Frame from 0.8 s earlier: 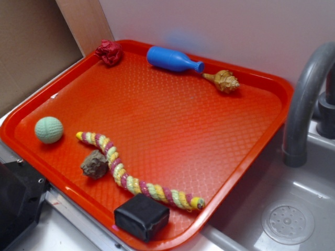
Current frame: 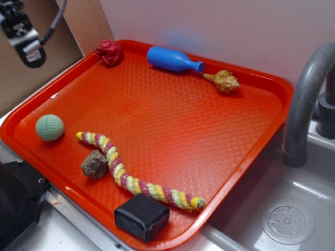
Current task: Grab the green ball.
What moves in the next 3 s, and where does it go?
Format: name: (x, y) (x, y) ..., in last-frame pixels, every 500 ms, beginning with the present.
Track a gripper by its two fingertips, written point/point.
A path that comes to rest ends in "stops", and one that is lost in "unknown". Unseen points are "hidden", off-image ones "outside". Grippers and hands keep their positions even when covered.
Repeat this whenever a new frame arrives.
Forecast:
green ball: (50, 128) (50, 128) (50, 128) (51, 111) (54, 84) (57, 57) (59, 41)
robot gripper: (38, 65)/(25, 46) (36, 78)/(23, 56) (26, 102)/(14, 77) (34, 107)/(22, 82) (45, 88)/(33, 65) (55, 68)/(43, 48) (61, 56)/(50, 37)

